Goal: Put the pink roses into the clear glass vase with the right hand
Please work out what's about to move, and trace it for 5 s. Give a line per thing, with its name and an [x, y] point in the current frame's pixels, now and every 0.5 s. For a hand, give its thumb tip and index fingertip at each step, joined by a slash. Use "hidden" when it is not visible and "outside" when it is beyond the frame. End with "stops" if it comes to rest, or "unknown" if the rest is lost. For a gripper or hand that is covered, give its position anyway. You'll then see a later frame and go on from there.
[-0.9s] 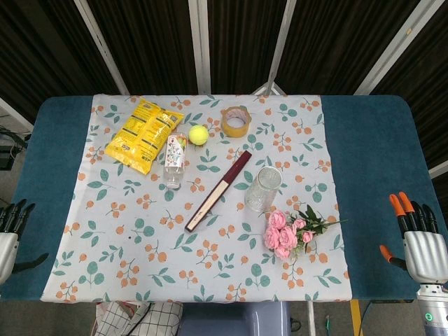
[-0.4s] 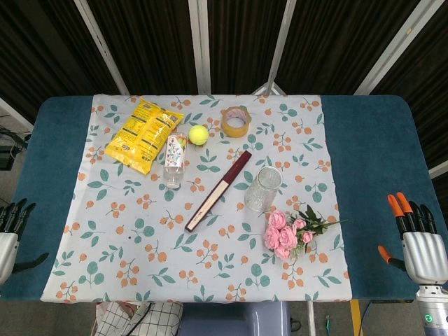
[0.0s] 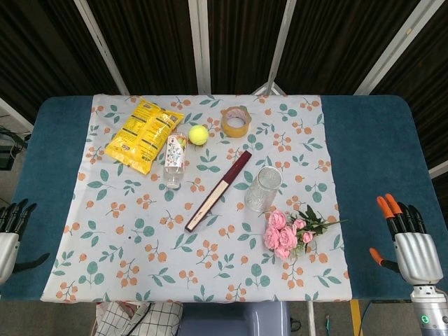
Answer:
pink rose bouquet: [293, 232] [293, 232] [293, 232] [295, 236] [319, 213] [366, 162] [370, 128] [321, 130] [303, 137] [298, 146] [290, 155]
right robot hand: [371, 249]/[379, 197] [337, 257]/[333, 207] [305, 251]/[298, 205] [302, 247]/[295, 218] [326, 224]/[320, 197] [359, 177]/[362, 155] [349, 139]/[359, 128] [300, 134]/[312, 126] [287, 145]/[297, 134] [283, 152]/[293, 141] [276, 155]/[287, 146]

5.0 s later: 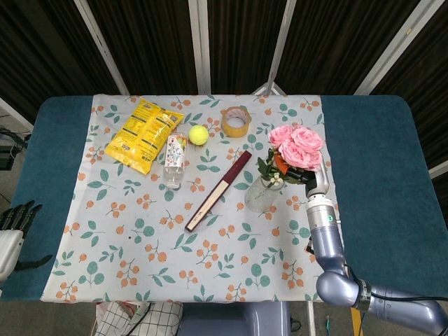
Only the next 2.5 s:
pink rose bouquet: [290, 155] [283, 155] [275, 161] [267, 174] stops
right robot hand: [276, 155]/[287, 146] [269, 156]/[281, 146] [266, 176]/[286, 127] [267, 196]/[284, 144] [288, 203]/[307, 156] [331, 230]/[344, 176]

